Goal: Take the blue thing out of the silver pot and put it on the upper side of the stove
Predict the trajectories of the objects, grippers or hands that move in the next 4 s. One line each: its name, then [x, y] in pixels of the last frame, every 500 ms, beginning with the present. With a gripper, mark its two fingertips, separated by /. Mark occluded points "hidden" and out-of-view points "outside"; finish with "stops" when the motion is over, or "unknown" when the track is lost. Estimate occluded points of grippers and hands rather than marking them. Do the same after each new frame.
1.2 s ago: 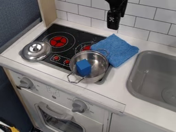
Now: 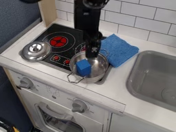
blue cube: [84, 68] [84, 68] [83, 68] [82, 68] [83, 61] [84, 43] [85, 26] [85, 30] [86, 37]
black robot gripper: [92, 58]/[93, 48] [87, 67]/[87, 56] [85, 74]/[85, 62] [87, 76]/[86, 65] [87, 69]/[86, 61] [86, 50]/[86, 43] [85, 31]/[86, 26] [85, 36]/[86, 31] [87, 42]/[89, 35]

